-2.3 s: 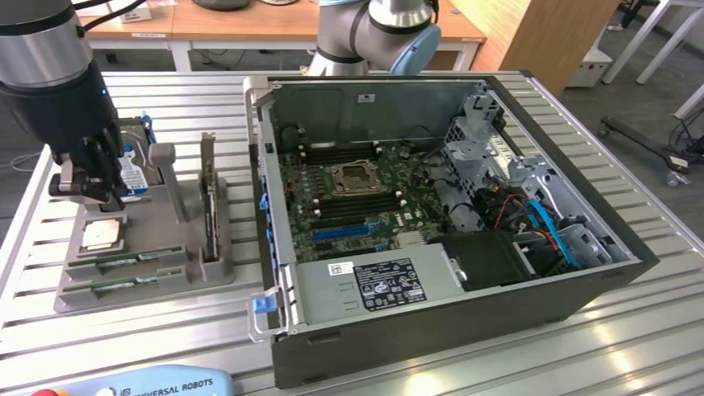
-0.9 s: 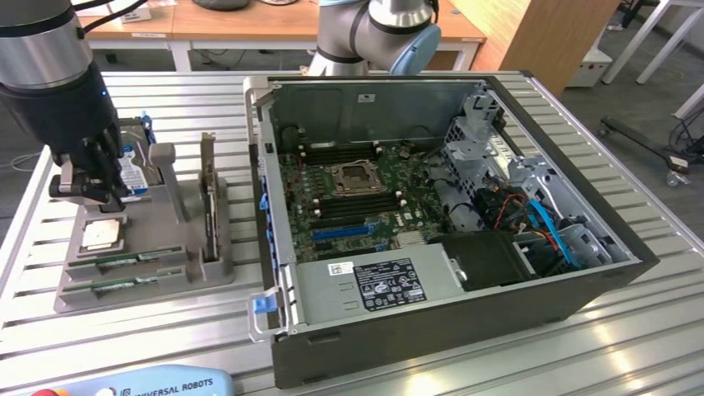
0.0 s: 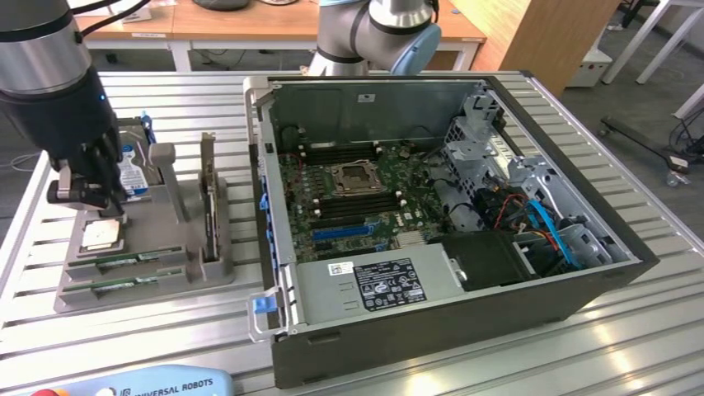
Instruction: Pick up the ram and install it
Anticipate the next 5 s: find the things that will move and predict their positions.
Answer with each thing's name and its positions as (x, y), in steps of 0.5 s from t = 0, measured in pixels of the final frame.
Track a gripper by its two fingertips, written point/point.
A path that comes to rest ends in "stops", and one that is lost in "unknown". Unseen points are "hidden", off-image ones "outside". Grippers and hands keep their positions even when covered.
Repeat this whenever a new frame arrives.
gripper: (117, 200)/(113, 213) (116, 204)/(112, 217) (116, 208)/(111, 221) (115, 210)/(111, 224) (114, 214)/(110, 228) (113, 219)/(109, 233) (113, 223)/(108, 237) (112, 226)/(108, 240) (112, 226)/(108, 240) stops

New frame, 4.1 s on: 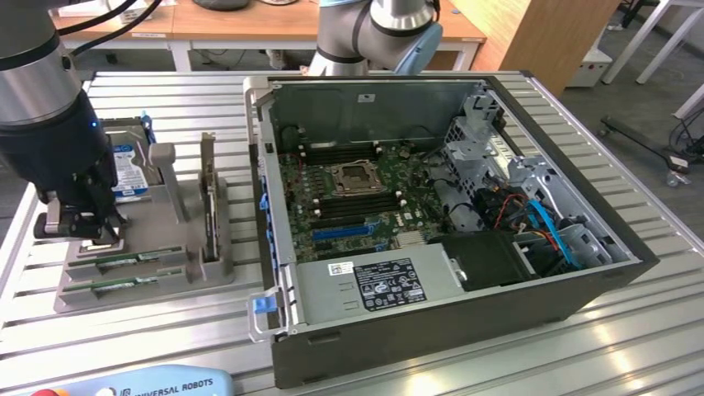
gripper: (112, 226)/(108, 240) (113, 227)/(108, 241) (115, 231)/(111, 246) (117, 235)/(113, 249) (119, 238)/(115, 252) (120, 240)/(116, 254) (120, 242)/(116, 256) (119, 244)/(115, 258) (119, 244)/(115, 258) (121, 248)/(117, 262) (123, 252)/(119, 266)

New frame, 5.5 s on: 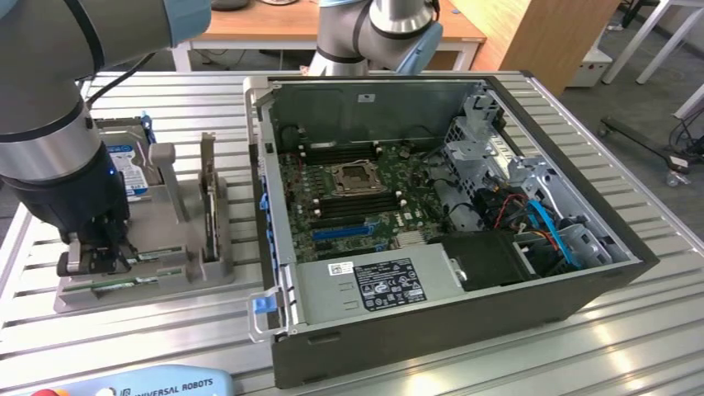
gripper: (124, 255)/(120, 269) (125, 258)/(121, 272) (126, 260)/(122, 275) (127, 262)/(123, 277) (128, 264)/(124, 279) (128, 266)/(125, 280) (129, 266)/(125, 280) (130, 266)/(127, 281) (133, 266)/(130, 281) stops

